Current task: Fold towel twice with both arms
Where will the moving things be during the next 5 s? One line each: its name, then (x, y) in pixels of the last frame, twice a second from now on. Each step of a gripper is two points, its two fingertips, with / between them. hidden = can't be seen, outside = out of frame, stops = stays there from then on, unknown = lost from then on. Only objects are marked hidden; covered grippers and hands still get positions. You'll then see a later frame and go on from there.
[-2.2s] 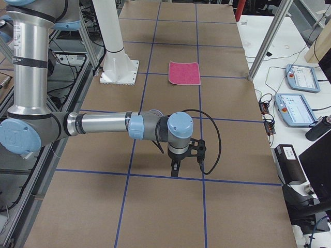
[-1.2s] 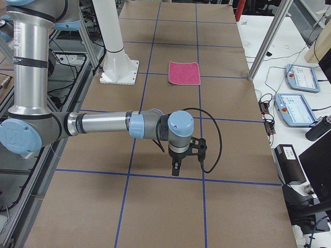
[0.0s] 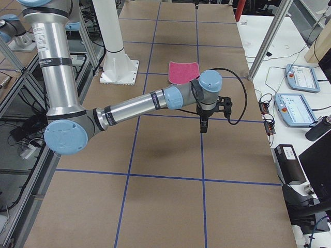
robot's left gripper: (196, 3)/(196, 6) (190, 22)/(192, 24) (180, 40)/(184, 43) (172, 50)/(177, 52) (169, 54)/(174, 58) (169, 57)/(174, 60) stops
robot's right gripper: (203, 115)/(203, 131) (199, 95)/(197, 109) (193, 83)/(189, 96) (182, 77)/(179, 89) (176, 76)/(172, 88) (174, 72)/(171, 84) (173, 73)/(170, 83) (173, 74)/(171, 82) (173, 77)/(171, 81) stops

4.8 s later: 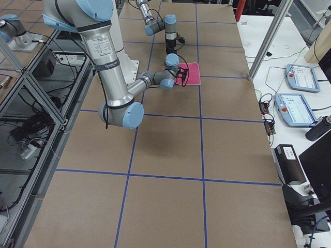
pink and grey towel: (184, 73) (184, 73) (184, 73) (184, 73) (184, 73) (184, 73) (185, 72) (186, 71) (188, 71) stops
robot's left gripper: (169, 58)/(173, 61) (170, 60)/(174, 63) (171, 61)/(173, 63) (171, 61)/(173, 63) (172, 62)/(172, 62) (171, 61)/(171, 61) (170, 61)/(170, 61) (173, 58)/(173, 58) (175, 54)/(175, 54) (178, 54)/(178, 54) (181, 53)/(181, 53)
robot's right gripper: (172, 79)/(172, 80) (172, 79)/(172, 79) (172, 79)/(172, 79) (173, 78)/(173, 78) (173, 78)/(172, 79) (173, 78)/(173, 78) (174, 74)/(174, 74) (176, 71)/(176, 72) (179, 70)/(179, 71) (184, 70)/(184, 70) (186, 70)/(186, 71)

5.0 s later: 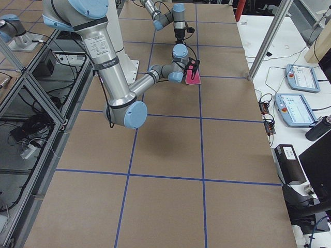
robot's left gripper: (181, 53)/(181, 53) (181, 54)/(181, 54) (182, 55)/(182, 55) (184, 56)/(184, 56) (186, 56)/(186, 56) (188, 57)/(188, 57) stops
robot's right gripper: (186, 70)/(186, 70) (187, 72)/(187, 72) (189, 74)/(189, 74) (190, 74)/(190, 74) (192, 73)/(192, 73) (193, 74)/(193, 74) (194, 75)/(194, 75) stops

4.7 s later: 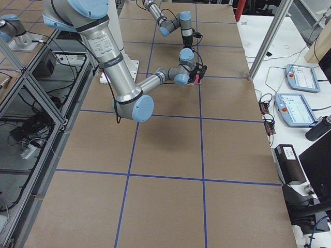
robot's left gripper: (189, 58)/(189, 58) (190, 58)/(190, 58) (190, 58)/(190, 58) (190, 56)/(192, 58) (190, 52)/(196, 54) (190, 52)/(195, 54) (188, 55)/(193, 56) (186, 56)/(192, 58) (187, 59)/(193, 61) stops
robot's right gripper: (195, 77)/(194, 77) (195, 76)/(194, 76) (195, 76)/(195, 76) (196, 75)/(194, 78) (198, 69)/(193, 80) (198, 68)/(193, 79) (198, 68)/(193, 79) (198, 68)/(193, 79) (199, 69)/(194, 80) (201, 70)/(196, 81) (202, 70)/(197, 81)

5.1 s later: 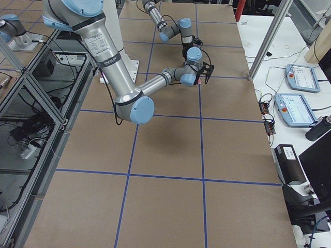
robot's left gripper: (187, 61)/(193, 64) (187, 64)/(193, 66) (189, 64)/(194, 67) (191, 64)/(197, 67) (194, 65)/(200, 67) (197, 65)/(203, 67) (202, 61)/(209, 63) (205, 54)/(211, 56) (204, 48)/(209, 50) stops
robot's right gripper: (202, 70)/(197, 81) (202, 71)/(197, 82) (202, 72)/(197, 83) (202, 72)/(197, 83) (202, 72)/(197, 83) (204, 72)/(199, 83) (203, 71)/(198, 83) (197, 71)/(193, 82) (194, 72)/(192, 84) stops

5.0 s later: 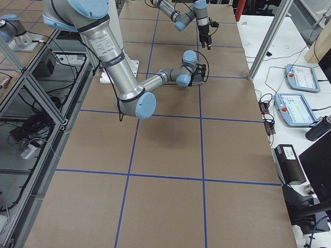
pink and grey towel: (194, 73) (194, 73) (194, 73) (194, 73) (194, 74) (194, 74) (194, 75) (192, 76) (190, 78) (177, 78) (169, 76)
robot's right gripper: (192, 74)/(191, 83) (191, 75)/(191, 83) (191, 76)/(191, 83) (191, 77)/(190, 83) (190, 77)/(190, 83) (190, 80)/(190, 82) (192, 79)/(192, 79) (192, 81)/(192, 81) (181, 76)/(181, 77) (166, 68)/(166, 68) (158, 64)/(158, 65)

